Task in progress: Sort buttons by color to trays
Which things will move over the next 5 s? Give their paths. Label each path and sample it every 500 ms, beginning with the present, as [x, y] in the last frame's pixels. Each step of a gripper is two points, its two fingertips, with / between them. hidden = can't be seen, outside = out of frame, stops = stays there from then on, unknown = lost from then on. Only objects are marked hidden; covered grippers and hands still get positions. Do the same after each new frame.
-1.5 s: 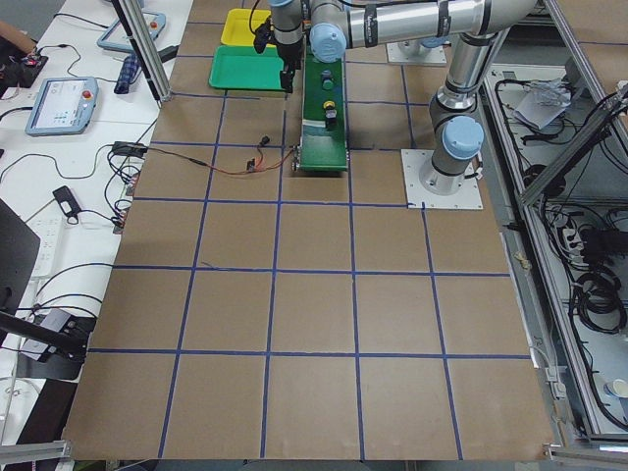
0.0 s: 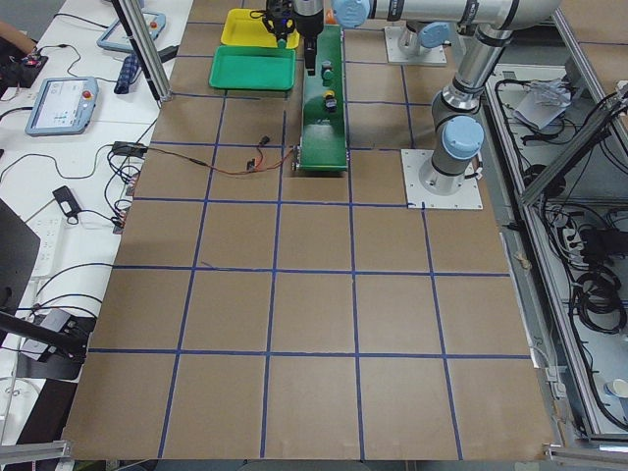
green push button: [282, 39] [277, 58] stops
green push button: [327, 71] [327, 67] [327, 64] [327, 61] [327, 57] [327, 55] [327, 52] [326, 49] [323, 45] [294, 52] [265, 58]
yellow push button: [330, 100] [330, 97] [330, 93] [330, 89] [330, 86] [330, 83] [330, 79] [330, 76] [330, 73] [330, 70] [330, 67]
robot's right gripper: [286, 43]/[278, 43] [291, 40]/[271, 40] [321, 40]/[301, 42] [338, 45]/[318, 46] [339, 46]/[318, 47] [339, 46]/[318, 47] [339, 47]/[319, 48] [339, 47]/[319, 49] [328, 46]/[318, 46] [291, 37]/[281, 37] [262, 42]/[252, 41]

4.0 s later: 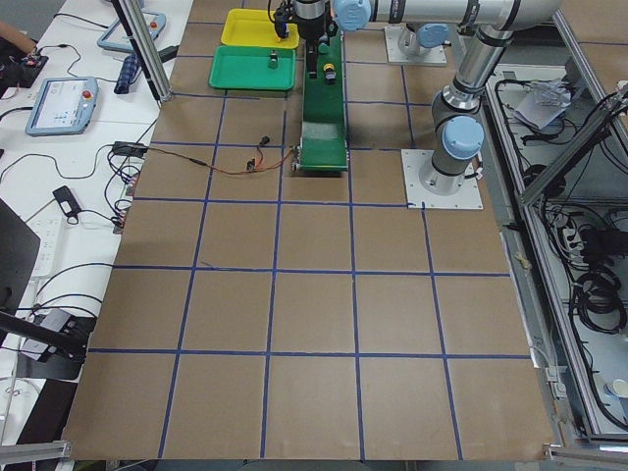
green push button: [324, 45] [295, 51] [266, 58] [252, 61] stops
yellow push button: [330, 73] [330, 70] [330, 67] [330, 64] [330, 61] [330, 58] [330, 55] [330, 52] [329, 50] stops
robot's right gripper: [329, 46]/[319, 47] [293, 38]/[283, 37] [262, 42]/[252, 41] [270, 38]/[249, 37] [306, 35]/[285, 36] [330, 39]/[309, 40] [333, 41]/[313, 43] [338, 44]/[317, 47] stops

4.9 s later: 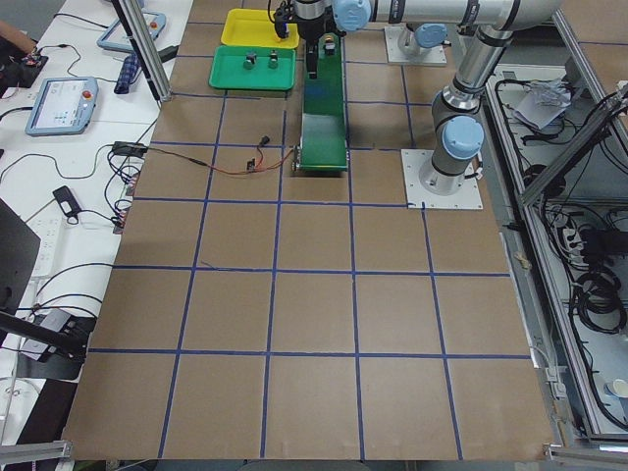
yellow push button: [329, 45] hidden hidden hidden [261, 35] stops
robot's right gripper: [340, 47]/[320, 49] [330, 47]/[321, 47] [297, 25]/[288, 25] [268, 19]/[260, 19] [272, 21]/[255, 19] [290, 7]/[272, 2] outside outside outside outside outside

